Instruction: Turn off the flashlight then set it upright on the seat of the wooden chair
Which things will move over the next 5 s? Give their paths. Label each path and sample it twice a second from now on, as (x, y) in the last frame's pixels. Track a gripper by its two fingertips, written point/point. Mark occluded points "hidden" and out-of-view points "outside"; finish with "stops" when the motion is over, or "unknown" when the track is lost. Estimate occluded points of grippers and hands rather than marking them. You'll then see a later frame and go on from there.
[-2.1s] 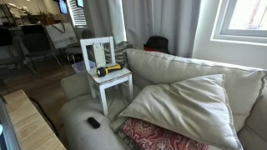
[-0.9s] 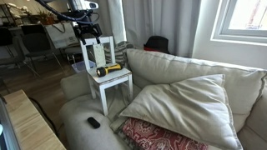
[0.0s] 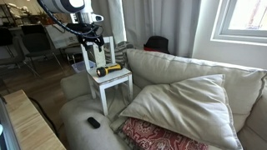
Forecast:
gripper: (100, 51)/(88, 51) (106, 58)/(94, 56) (108, 63)/(101, 61) (105, 65)/(104, 65) (106, 66)/(106, 66) (107, 66)/(107, 66) (107, 66)/(107, 66) (108, 67)/(108, 67) (108, 67)/(108, 67) (111, 66)/(107, 66) (115, 60)/(105, 59)

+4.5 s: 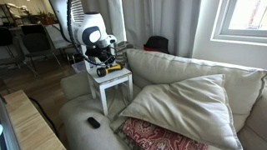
yellow and black flashlight: (109, 70) (109, 70) (109, 70) (109, 70) (109, 70) (109, 70) (108, 69) (104, 68) (101, 67) stops
gripper: (111, 67)/(107, 66) (115, 60)/(105, 59) (119, 60)/(109, 59) (119, 65)/(109, 64) (122, 66)/(113, 65) (122, 68)/(115, 67) (120, 68)/(115, 67) (114, 59)/(108, 57) (114, 60)/(104, 58) (109, 60)/(99, 59) (109, 62)/(100, 61)

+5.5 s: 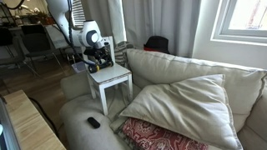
yellow and black flashlight: (101, 66) (101, 66) (101, 66) (101, 65) (104, 63) (105, 61) (105, 60) (106, 59) (105, 58) (106, 57) (108, 57)
gripper: (109, 65)/(101, 64) (112, 65)/(104, 63) (111, 66)/(106, 65) (109, 64)/(104, 62) (111, 59)/(105, 57) (111, 54)/(105, 53) (111, 52)/(104, 52) (111, 52)/(105, 51) (109, 50)/(103, 50) (108, 49)/(101, 49) (109, 48)/(102, 48)

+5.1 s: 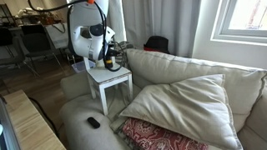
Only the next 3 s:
gripper: (109, 48)/(102, 48) (109, 49)/(103, 50) (112, 49)/(101, 50) (116, 49)/(104, 50) (117, 49)/(105, 49) (108, 45)/(94, 43) (102, 33)/(87, 28)

